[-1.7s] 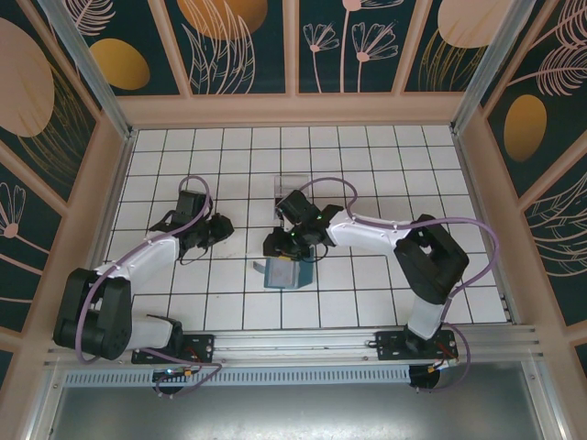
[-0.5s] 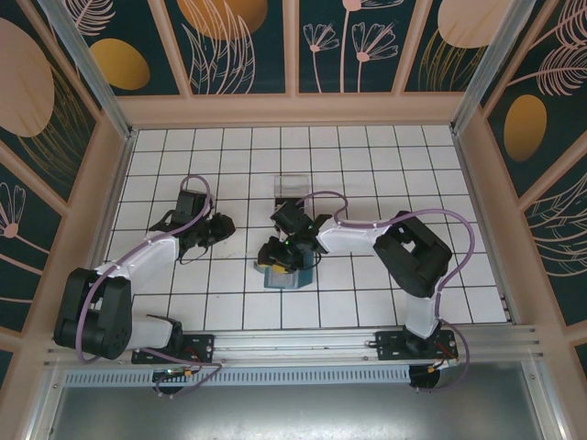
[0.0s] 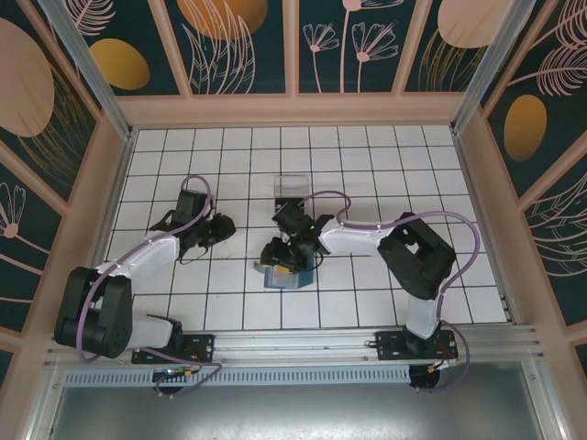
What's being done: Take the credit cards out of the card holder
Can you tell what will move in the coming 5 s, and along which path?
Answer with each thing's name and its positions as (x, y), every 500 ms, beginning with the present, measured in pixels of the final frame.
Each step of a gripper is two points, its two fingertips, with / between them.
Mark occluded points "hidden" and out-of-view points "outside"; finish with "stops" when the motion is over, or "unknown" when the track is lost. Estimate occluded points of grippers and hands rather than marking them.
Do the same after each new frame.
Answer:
blue card holder: (288, 272) (291, 272) (300, 272) (308, 271) (308, 270) (310, 272) (302, 269) (290, 266) stops
pale pink credit card: hidden (283, 271) (291, 271) (298, 271) (300, 270) (301, 270) (293, 267) (283, 263) stops
robot's left gripper: (227, 231)/(232, 228) (227, 231)/(232, 228) (228, 230)/(233, 227) (228, 228)/(234, 226) (229, 226)/(234, 224) (229, 222)/(235, 219) (229, 222)/(235, 220) (250, 225)/(255, 223) (272, 240)/(277, 239) (271, 246)/(276, 244) (270, 252)/(273, 251)
robot's right gripper: (266, 265)/(280, 269) (271, 267)/(287, 269) (286, 269)/(302, 270) (295, 267)/(313, 267) (304, 267)/(323, 265) (322, 272)/(341, 271) (323, 272)/(339, 275) (307, 267)/(318, 270) (309, 260)/(322, 262) (310, 253)/(323, 255) (288, 250)/(294, 251)

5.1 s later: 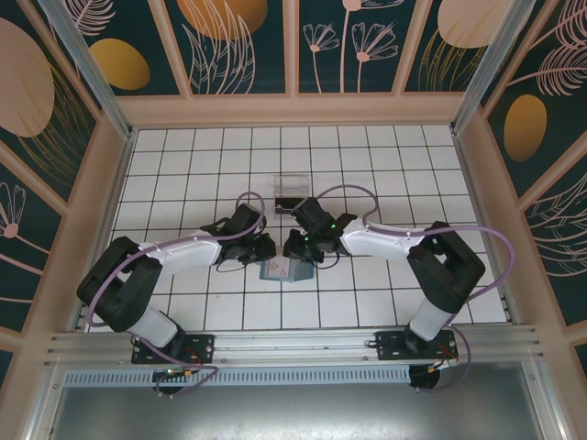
pale pink credit card: (279, 262) (280, 262) (282, 262) (285, 262) (285, 262) (285, 262) (284, 262) (283, 261) (288, 261) (299, 253) (306, 236)
robot's right gripper: (288, 254)/(292, 255) (285, 259)/(288, 260) (284, 258)/(291, 261) (288, 258)/(296, 260) (290, 259)/(298, 261) (291, 261)/(297, 263) (289, 261)/(295, 263) (290, 260)/(292, 261) (296, 258)/(297, 259) (307, 253)/(307, 253) (314, 230)/(314, 230)

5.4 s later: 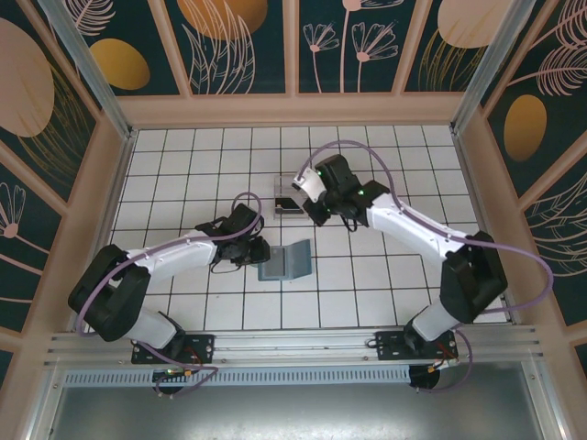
pale pink credit card: (293, 206) (292, 190) (292, 191) (292, 192) (291, 192) (291, 192) (290, 192) (290, 192) (290, 192) (290, 192) hidden
robot's right gripper: (308, 205)/(308, 204) (301, 184)/(301, 184) (298, 182)/(298, 182) (294, 189)/(294, 189) (291, 194)/(291, 194) (290, 193)/(290, 192) (290, 192)/(290, 187) (291, 187)/(290, 180) (291, 183)/(291, 175) (290, 177)/(291, 168) (293, 174)/(299, 169)

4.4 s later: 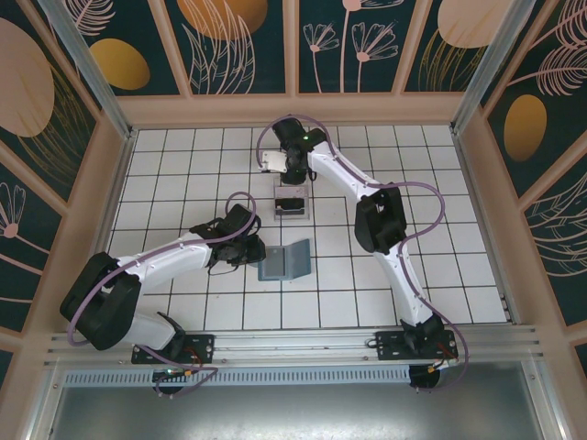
robot's left gripper: (255, 255)/(261, 253) (252, 251)/(258, 250) (243, 241)/(248, 239) (232, 239)/(237, 237) (221, 233)/(225, 231) (223, 229)/(228, 227) (225, 229)/(229, 227) (225, 228)/(230, 226) (226, 228)/(231, 226) (227, 226)/(232, 224) (231, 227)/(236, 225)
robot's right gripper: (290, 178)/(291, 170) (292, 173)/(297, 167) (289, 202)/(294, 201) (263, 246)/(270, 245) (260, 258)/(269, 257) (258, 263)/(267, 263) (262, 264)/(272, 264) (270, 263)/(282, 261) (276, 260)/(291, 256) (285, 258)/(301, 253) (295, 261)/(311, 255)

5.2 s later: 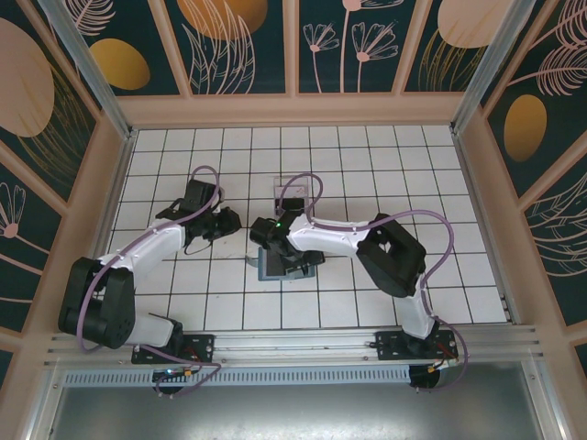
robot's left gripper: (233, 226)/(238, 224) (253, 231)/(258, 229) (265, 252)/(269, 251) (264, 261)/(267, 260) stops
robot's right gripper: (302, 263)/(318, 258) (307, 259)/(322, 256) (293, 241)/(304, 242) (280, 249)/(286, 250) (279, 258)/(286, 259) (281, 258)/(288, 259) (283, 256)/(291, 258) (284, 255)/(291, 256) (286, 258)/(292, 259) stops

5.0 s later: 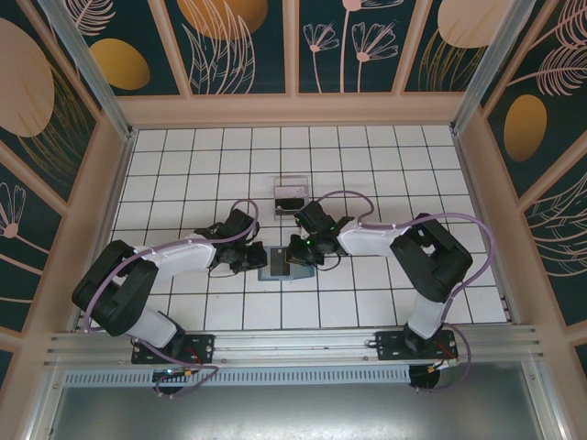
black credit card: (280, 261) (284, 259) (288, 258) (287, 239) (287, 221) (287, 204) (290, 193) (291, 190) (292, 190) (291, 193) (291, 196)
robot's right gripper: (289, 260)/(290, 260) (290, 259)/(290, 259) (295, 254)/(295, 254) (298, 242)/(298, 242) (297, 218)/(297, 218) (300, 209)/(300, 209) (294, 186)/(294, 185) (295, 188)/(295, 188) (294, 186)/(294, 186) (295, 187)/(295, 186) (292, 192)/(292, 192)

